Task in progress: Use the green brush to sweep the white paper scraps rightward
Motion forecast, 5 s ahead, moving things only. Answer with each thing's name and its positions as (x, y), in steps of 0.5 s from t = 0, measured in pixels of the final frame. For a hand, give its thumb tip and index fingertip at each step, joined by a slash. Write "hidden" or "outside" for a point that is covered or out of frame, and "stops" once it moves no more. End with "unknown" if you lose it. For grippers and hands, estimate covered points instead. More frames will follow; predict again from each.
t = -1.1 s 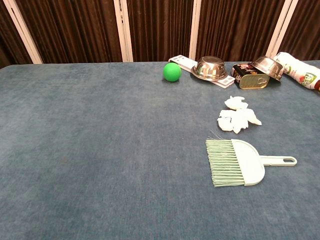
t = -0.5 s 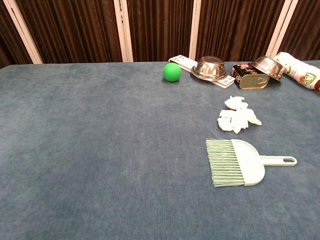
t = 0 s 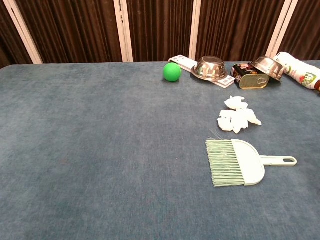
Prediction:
green hand brush: (242, 163) (242, 163) (242, 163) (243, 162) (244, 162) (249, 158) (255, 130) (237, 117) (242, 119) (291, 77) (273, 67)
long white paper scrap: (249, 116) (249, 116) (249, 116) (249, 116) (249, 116) (249, 116) hidden (249, 116) hidden (253, 111) (254, 111)
small white paper scrap: (226, 124) (226, 124) (226, 124) (226, 124) (226, 124) (226, 124) (226, 124) hidden hidden (239, 119) (241, 119)
white crumpled paper scrap: (238, 122) (238, 122) (238, 122) (238, 122) (238, 122) (238, 122) hidden hidden hidden (263, 106) (297, 116)
five-fingered robot hand: outside (291, 155)/(276, 130) (277, 164)/(265, 142) (275, 169)/(268, 150) (274, 170)/(273, 156) (280, 162)/(279, 149) (290, 125)/(288, 112) (269, 107)/(266, 95) (271, 109)/(268, 100) (319, 67)/(319, 53) (303, 50)/(299, 38)

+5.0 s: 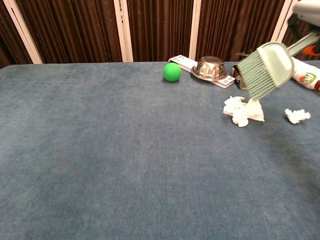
green hand brush: (273, 67) (241, 95) (281, 82) (306, 65) (273, 84) (264, 94) (293, 80) (308, 75) (279, 102) (246, 135) (249, 142)
white crumpled paper scrap: (234, 103) hidden (238, 103) (238, 103) (237, 103) (241, 101) (254, 94) (262, 91) hidden (262, 91) (262, 91)
long white paper scrap: (254, 111) (254, 111) (258, 106) (257, 106) (257, 106) (259, 105) (269, 102) (281, 100) hidden (281, 100) (281, 100)
small white paper scrap: (241, 119) (241, 119) (265, 111) (273, 106) (274, 105) (274, 105) hidden (275, 108) hidden (275, 108) (275, 108)
five-fingered robot hand: (303, 50)/(299, 38) (267, 79)/(262, 68) (310, 64)/(303, 54) outside (300, 63)/(294, 53) (288, 74)/(283, 65) (305, 68)/(298, 59) outside (311, 90)/(311, 73) (283, 121)/(273, 104) (310, 123)/(274, 82)

